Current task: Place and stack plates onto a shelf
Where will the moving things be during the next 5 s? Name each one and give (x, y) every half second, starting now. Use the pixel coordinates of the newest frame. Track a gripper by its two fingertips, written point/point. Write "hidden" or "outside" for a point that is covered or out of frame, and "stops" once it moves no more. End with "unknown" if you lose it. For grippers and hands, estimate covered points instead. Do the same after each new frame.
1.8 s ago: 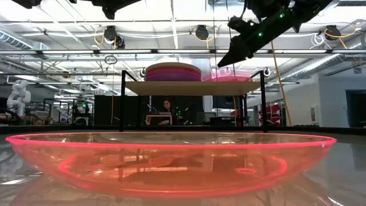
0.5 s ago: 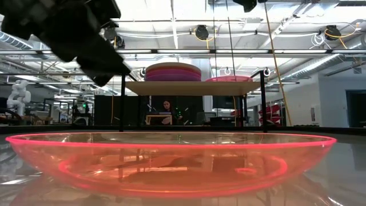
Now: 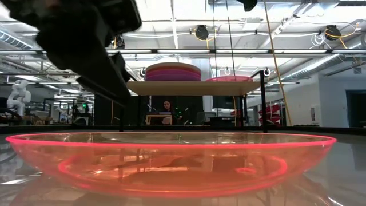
translucent orange plate: (171, 163) (171, 163) (172, 164) (161, 155) (167, 89) (213, 27) (225, 53) (229, 68) (227, 76) stops
robot's left gripper: (127, 101)/(119, 91) (137, 119)/(135, 109) (139, 130)/(136, 118) (142, 148)/(140, 141) (180, 74)/(180, 74) (194, 12)/(194, 12) (212, 49)/(212, 49) (212, 59)/(212, 58) (209, 51)/(212, 47) outside outside
robot's right gripper: outside outside outside outside outside outside outside outside outside outside outside/(268, 2)

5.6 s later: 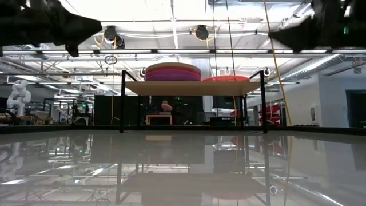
robot's left gripper: (103, 28)/(101, 24) (90, 33)/(88, 30) (91, 51)/(89, 48) (87, 49)/(87, 48) stops
robot's right gripper: (270, 34)/(268, 37) (288, 16)/(287, 18) (280, 44)/(280, 44) (279, 48)/(279, 48) stops

